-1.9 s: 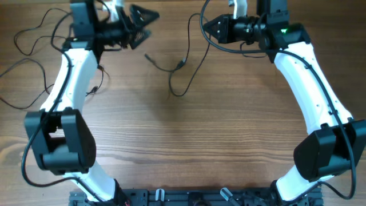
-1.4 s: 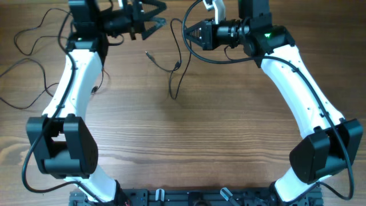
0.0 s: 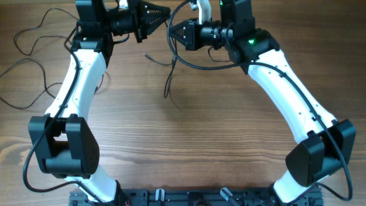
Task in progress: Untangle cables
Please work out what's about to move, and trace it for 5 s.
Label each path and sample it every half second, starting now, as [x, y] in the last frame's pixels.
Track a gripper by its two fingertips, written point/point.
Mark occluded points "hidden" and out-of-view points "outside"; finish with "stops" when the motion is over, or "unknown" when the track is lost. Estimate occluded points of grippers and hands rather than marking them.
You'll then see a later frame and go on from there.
thick black USB cable: [170, 61] [170, 60] [165, 47] [152, 49] [112, 67] [97, 77] [112, 73] [127, 70] [127, 90] [143, 102] [130, 102]
robot's left gripper: [169, 14]/[169, 11] [168, 12]/[168, 12] [159, 1]/[159, 1] [140, 25]/[140, 25] [95, 28]/[95, 28] [17, 63]/[17, 63] [41, 14]/[41, 14] [101, 32]/[101, 32] [104, 52]/[104, 52] [136, 76]/[136, 76] [105, 82]/[105, 82]
robot's right gripper: [169, 31]/[169, 31] [161, 34]/[179, 29] [210, 22]/[233, 25] [213, 25]/[237, 29] [213, 25]/[238, 29] [214, 25]/[238, 29] [214, 25]/[239, 29] [215, 26]/[240, 30] [215, 26]/[240, 30] [215, 25]/[240, 30] [214, 21]/[239, 26]

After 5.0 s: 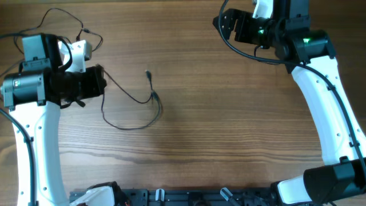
thick black USB cable: [130, 102] [110, 109] [80, 116] [70, 121] stops
thin black cable: [46, 88] [46, 88] [43, 89] [38, 91] [38, 91] [38, 91] [38, 91] [38, 91] [38, 89] [39, 79] [40, 77]
robot's left gripper: [105, 82]/[105, 82] [52, 105]/[52, 105] outside outside [30, 101]/[43, 82] [58, 104]/[73, 85] [38, 83]/[55, 61] [59, 110]/[73, 89] [69, 90]/[73, 82] [63, 42]/[63, 40] [91, 78]/[98, 57]

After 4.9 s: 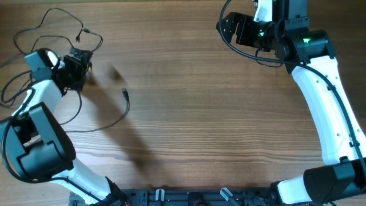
thick black USB cable: [70, 121] [70, 121] [70, 121] [70, 121] [70, 121] [74, 122] [77, 122] [77, 122] [77, 122] [71, 123] [63, 128]
robot's left gripper: [86, 75]/[92, 54] [75, 86]/[84, 67] [78, 72]/[86, 59] [72, 98]/[75, 93] [81, 106]/[81, 106] [103, 111]/[103, 111] [31, 132]/[42, 108] [11, 142]/[27, 125] [9, 147]/[23, 134] [9, 137]/[9, 137] outside

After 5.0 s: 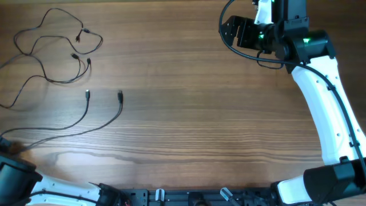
robot's left gripper: outside outside outside/[9, 84] [101, 61]/[121, 52] [108, 60]/[128, 52] stops
robot's right gripper: [221, 29]/[247, 34] [221, 29]/[247, 34] [220, 25]/[247, 30] [223, 32]/[251, 37] [260, 78]/[295, 80] [254, 99]/[286, 104] [249, 89]/[281, 90] [266, 102]/[296, 103] [270, 101]/[299, 101] [265, 104]/[296, 104] [265, 105]/[297, 103]

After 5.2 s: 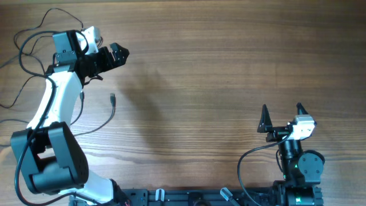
robot's left gripper: [108, 60]/[128, 52] [108, 60]/[128, 52] [106, 67]/[126, 58] [75, 64]/[100, 50] [65, 65]/[92, 49] [60, 87]/[89, 70] [74, 111]/[100, 97] [77, 117]/[102, 105] [78, 118]/[103, 107] [88, 111]/[112, 104] [89, 112]/[116, 106]

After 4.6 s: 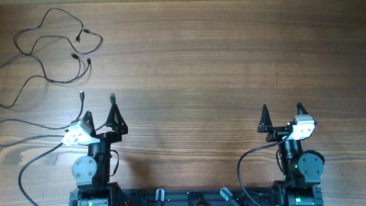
robot's left gripper: [90, 112]/[114, 104] [89, 112]/[117, 107] [95, 111]/[123, 107] stops

